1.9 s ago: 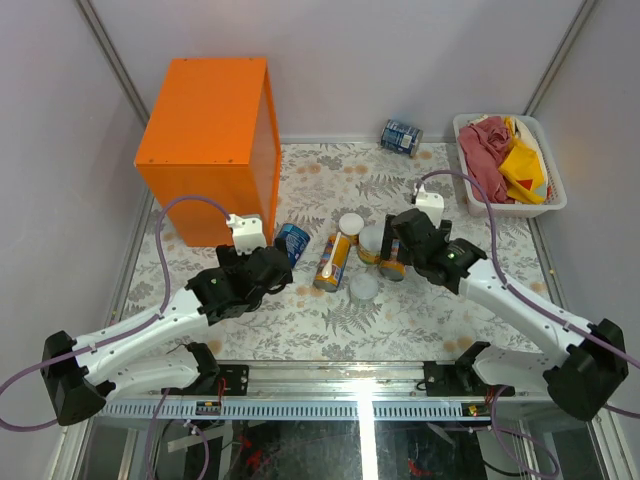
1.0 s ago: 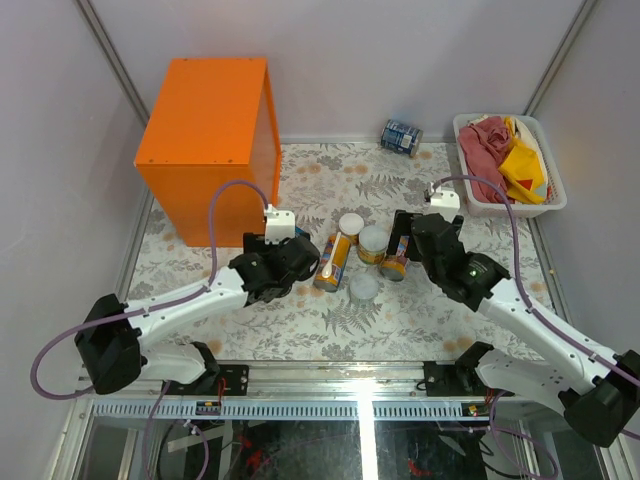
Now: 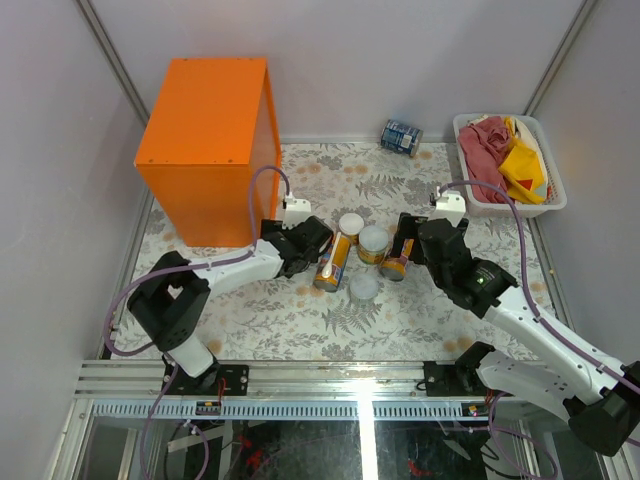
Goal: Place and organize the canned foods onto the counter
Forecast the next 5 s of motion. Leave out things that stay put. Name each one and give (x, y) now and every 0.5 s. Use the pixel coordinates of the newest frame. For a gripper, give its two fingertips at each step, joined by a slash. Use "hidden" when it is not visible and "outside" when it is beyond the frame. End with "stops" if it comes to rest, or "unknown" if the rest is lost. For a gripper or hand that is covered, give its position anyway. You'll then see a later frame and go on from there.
robot's left gripper: (267, 247)/(301, 247) (271, 246)/(304, 247) (277, 262)/(308, 263) (286, 273)/(317, 273) (292, 301)/(325, 301) (292, 300)/(327, 299) (291, 285)/(326, 281) (285, 272)/(319, 267) (289, 273)/(323, 268) stops
robot's right gripper: (396, 236)/(433, 239) (396, 236)/(433, 238) (395, 236)/(433, 238) (396, 236)/(433, 237) (396, 238)/(434, 239) (396, 237)/(433, 238) (394, 237)/(431, 238) (393, 235)/(431, 235) (397, 202)/(437, 204) (401, 192)/(440, 197) (400, 192)/(439, 197)

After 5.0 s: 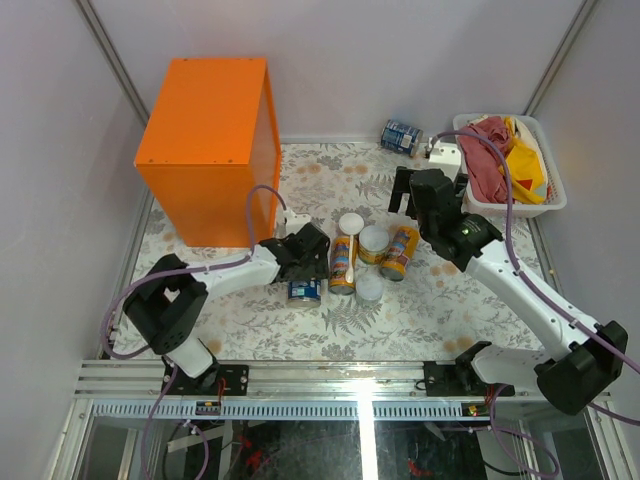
blue soup can: (304, 286) (303, 269) (307, 228) (296, 186) (266, 140) (241, 118) hidden (208, 112) stops
robot's left gripper: (294, 273)/(321, 271) (290, 249)/(321, 248) (289, 195)/(324, 195) (274, 147)/(312, 145) (233, 96)/(272, 87) (202, 94)/(240, 82) (180, 101)/(216, 87) (170, 102)/(208, 85) (183, 100)/(223, 85) (184, 97)/(225, 82) (181, 97)/(219, 80)
robot's right gripper: (400, 192)/(439, 197) (401, 196)/(440, 201) (404, 195)/(443, 200) (405, 194)/(444, 200) (405, 194)/(443, 200) (398, 193)/(436, 197) (392, 185)/(430, 188) (386, 184)/(424, 187) (381, 183)/(419, 185) (380, 180)/(418, 182) (378, 176)/(416, 179)

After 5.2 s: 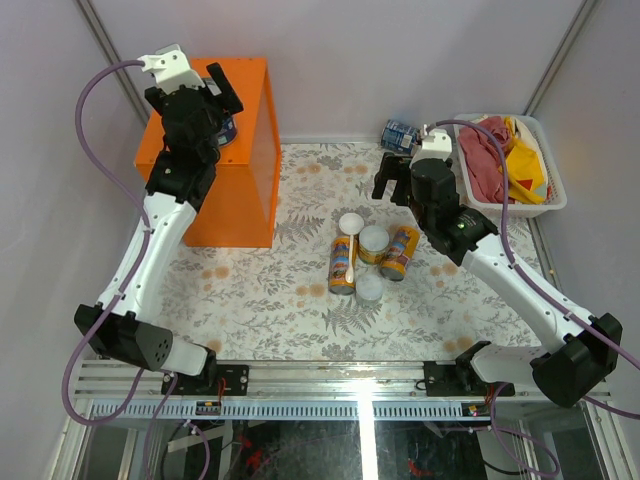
blue soup can: (211, 111) (203, 102) (195, 95) (194, 95) (192, 94) (192, 92) (189, 82) (186, 74) (184, 68) stops
robot's left gripper: (180, 97)/(217, 81) (167, 90)/(202, 71) (159, 82)/(194, 57) (151, 89)/(188, 64) (174, 111)/(190, 103) (198, 123)/(206, 119) (199, 110)/(207, 106) (196, 103)/(205, 98) (195, 96)/(204, 91) (207, 97)/(216, 90) (165, 84)/(172, 70)
robot's right gripper: (377, 176)/(415, 179) (376, 174)/(414, 178) (372, 174)/(409, 177) (371, 169)/(408, 173) (371, 169)/(407, 173) (372, 169)/(405, 173) (369, 169)/(402, 172) (363, 166)/(396, 169) (362, 165)/(395, 168) (361, 160)/(396, 162) (342, 137)/(378, 136)

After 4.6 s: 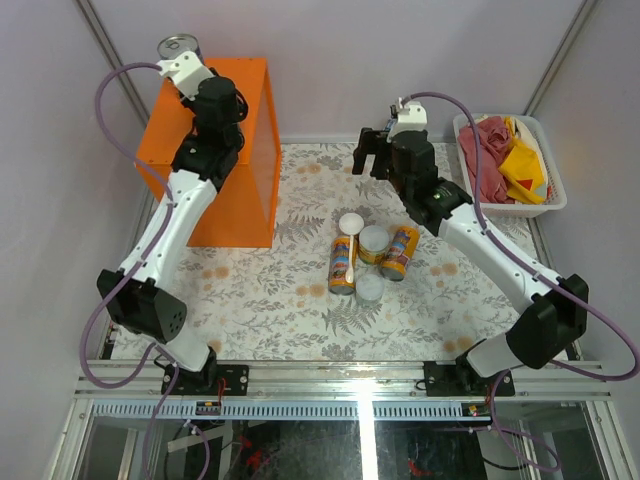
robot's left gripper: (206, 97)/(215, 89) (169, 90)/(174, 75) (182, 124)/(183, 111) (175, 150)/(192, 123) (165, 194)/(184, 160) (176, 225)/(191, 189) (176, 241)/(190, 205) (175, 254)/(187, 219) (174, 257)/(187, 222) (172, 261)/(184, 225) (173, 262)/(184, 227)
robot's right gripper: (356, 152)/(392, 153) (339, 138)/(375, 136) (336, 137)/(371, 133) (311, 147)/(345, 139) (288, 169)/(320, 158) (272, 190)/(301, 177) (253, 198)/(271, 181) (244, 197)/(259, 180) (249, 190)/(251, 186) (248, 191)/(251, 187) (260, 191)/(263, 187)

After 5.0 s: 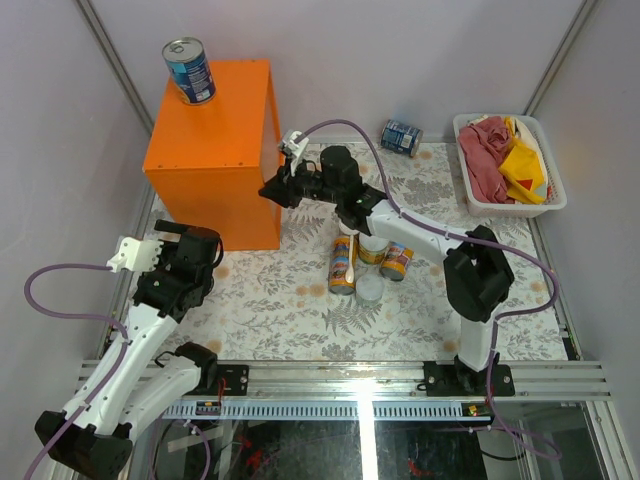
blue soup can: (189, 71) (200, 78) (218, 86) (242, 94) (255, 95) stops
orange box counter: (213, 155) (228, 161) (248, 170) (266, 178) (272, 179) stops
robot's left gripper: (173, 262)/(184, 227) (173, 263)/(185, 227) (173, 263)/(186, 227) (176, 255)/(193, 221) (180, 250)/(197, 216) (180, 256)/(192, 221) (183, 256)/(197, 223) (185, 258)/(202, 228) (198, 253)/(218, 225) (194, 248)/(217, 223) (187, 241)/(213, 217)
robot's right gripper: (261, 191)/(263, 187) (281, 195)/(284, 190) (302, 204)/(306, 200) (324, 220)/(327, 216) (323, 231)/(335, 217) (337, 212)/(363, 195) (369, 141)/(405, 145) (397, 131)/(424, 136) (404, 121)/(430, 127) (405, 125)/(428, 131) (394, 155)/(415, 159)

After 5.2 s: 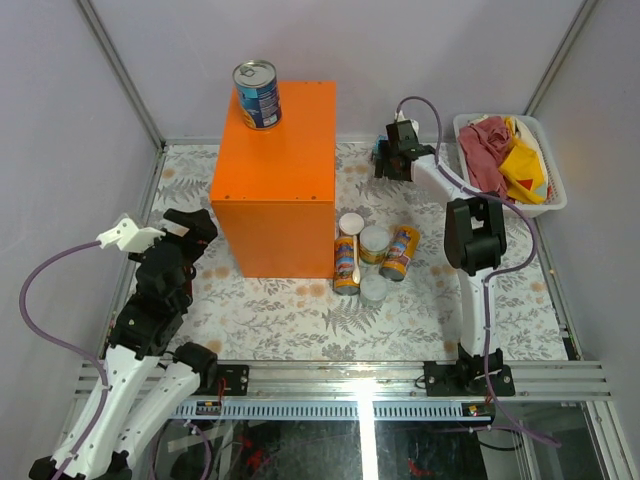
blue soup can: (392, 154) (386, 163) (382, 171) (373, 189) (365, 204) (363, 208) stops
robot's right gripper: (384, 175)/(407, 178) (381, 126)/(408, 130) (383, 152)/(408, 156) (388, 151)/(417, 153) (360, 166)/(385, 158) (350, 207)/(372, 195) (344, 208)/(364, 195) (349, 192)/(357, 188) (360, 185)/(369, 184) (358, 191)/(383, 185) (346, 202)/(369, 192)

